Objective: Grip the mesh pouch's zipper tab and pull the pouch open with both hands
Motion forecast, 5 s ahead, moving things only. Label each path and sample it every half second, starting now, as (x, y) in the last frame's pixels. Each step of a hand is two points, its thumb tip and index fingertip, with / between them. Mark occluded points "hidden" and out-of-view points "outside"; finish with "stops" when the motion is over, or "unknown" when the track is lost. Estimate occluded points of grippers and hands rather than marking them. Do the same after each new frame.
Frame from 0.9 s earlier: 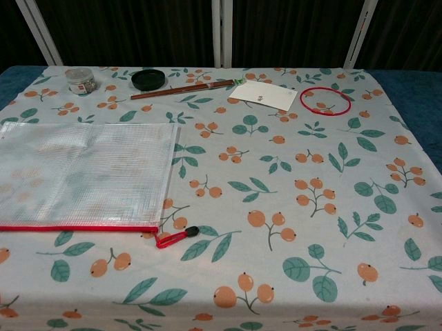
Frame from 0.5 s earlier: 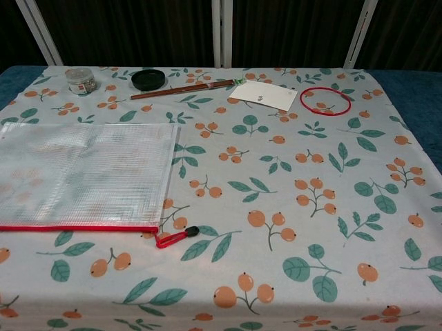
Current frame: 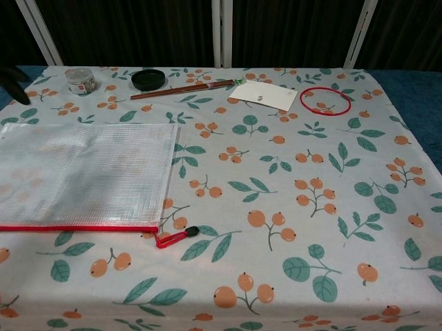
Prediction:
translucent mesh pouch with red zipper: (75, 177) (75, 177) (75, 177) (75, 177) (75, 177) (75, 177) (75, 177) (72, 173) (60, 151) (55, 129) (59, 121)
left robot hand: (0, 155)/(28, 103) (114, 250)/(150, 201) (172, 242)/(186, 214) (173, 252)/(186, 229) (175, 247)/(181, 231) (178, 243)/(179, 234) (178, 238)/(180, 233) (173, 203)/(176, 198) (116, 106)/(118, 101) (57, 28)/(59, 24) (33, 5)/(36, 1)
right robot hand: outside outside outside outside outside outside outside outside (402, 27)/(394, 0) (307, 25)/(291, 0) (167, 43)/(145, 2)

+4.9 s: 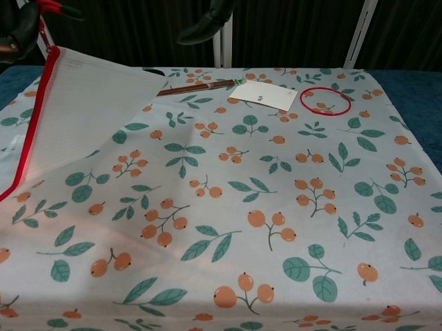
translucent mesh pouch with red zipper: (59, 121) (58, 118) (59, 115) (63, 110) (70, 91) (85, 78) (99, 61) (131, 55) (159, 53) (180, 52) (197, 50)
left robot hand: (34, 6)/(37, 1) (30, 2)/(34, 1) (27, 0)/(31, 0) (27, 3)/(31, 1) (33, 15)/(36, 10) (44, 32)/(47, 27) (57, 61)/(59, 56) (67, 119)/(69, 113) (76, 164)/(78, 158) (77, 178)/(79, 172) (70, 179)/(74, 172)
right robot hand: (178, 41)/(155, 0) (124, 53)/(103, 11) (77, 59)/(61, 21) (64, 35)/(62, 23) (66, 1)/(66, 0) outside outside outside outside outside outside

